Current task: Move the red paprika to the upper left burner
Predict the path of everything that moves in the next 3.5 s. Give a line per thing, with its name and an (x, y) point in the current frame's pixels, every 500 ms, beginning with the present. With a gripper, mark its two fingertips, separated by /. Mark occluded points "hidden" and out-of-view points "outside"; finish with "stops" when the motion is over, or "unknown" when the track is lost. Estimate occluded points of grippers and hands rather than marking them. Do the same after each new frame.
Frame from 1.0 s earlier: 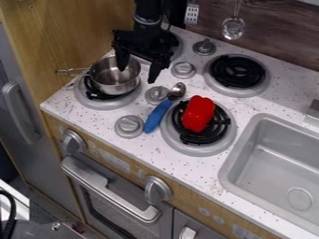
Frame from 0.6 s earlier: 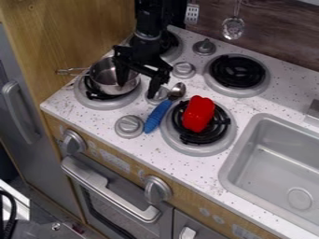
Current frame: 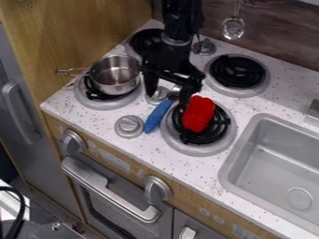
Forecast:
red bell pepper: (198, 114) (198, 114) (198, 114) (192, 100) (181, 77) (173, 68) (164, 65) (161, 65)
black robot gripper: (150, 96)/(183, 106) (170, 103)/(204, 113) (176, 119)/(210, 127) (172, 111)/(203, 119) (164, 88)/(193, 93) (159, 79)/(184, 84) (150, 77)/(174, 81) (147, 81)/(173, 85)

